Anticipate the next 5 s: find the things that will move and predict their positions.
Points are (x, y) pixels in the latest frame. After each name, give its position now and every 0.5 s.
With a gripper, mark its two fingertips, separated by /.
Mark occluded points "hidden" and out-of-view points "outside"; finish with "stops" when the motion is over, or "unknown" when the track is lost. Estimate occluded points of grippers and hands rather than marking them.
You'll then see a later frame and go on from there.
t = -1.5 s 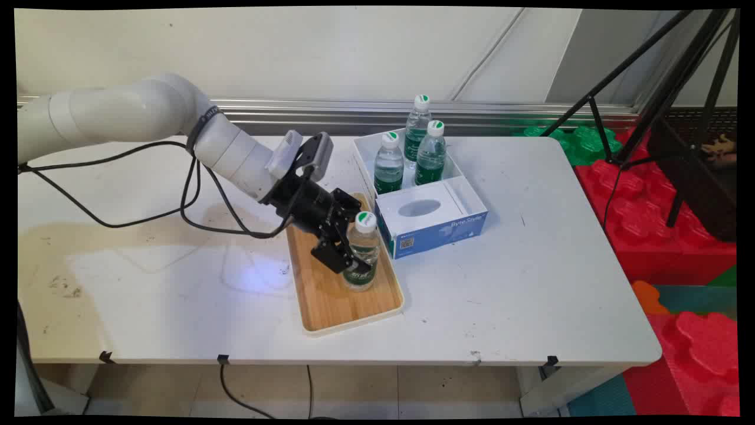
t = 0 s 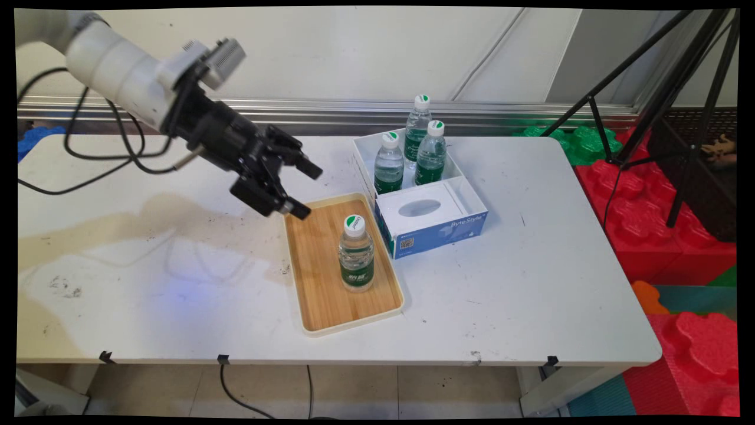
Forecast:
clear water bottle with green label: (388, 172) (388, 172) (388, 172) (388, 172) (388, 172) (388, 172) (388, 172) (388, 172) (388, 172) (385, 160) (381, 147)
black robot gripper: (307, 215)/(320, 175) (284, 185)/(296, 147) (271, 167)/(282, 131) (273, 150)/(283, 116) (294, 127)/(299, 95) (332, 139)/(332, 109) (359, 161)/(357, 132) (381, 176)/(378, 148) (395, 184)/(393, 157) (394, 172)/(393, 146) (392, 156)/(391, 133)

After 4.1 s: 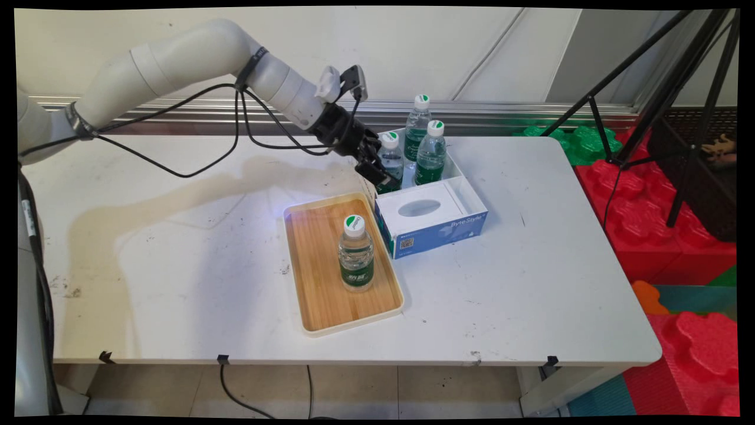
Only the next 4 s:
clear water bottle with green label: (388, 172) (384, 159) (380, 145) (375, 131) (353, 109) (323, 113) (312, 139) (322, 173) (341, 189)
black robot gripper: (396, 185)/(395, 158) (394, 170)/(393, 145) (392, 154)/(390, 131) (388, 138)/(387, 117) (368, 119)/(367, 96) (335, 123)/(336, 99) (323, 150)/(325, 125) (333, 183)/(335, 158) (352, 198)/(353, 175)

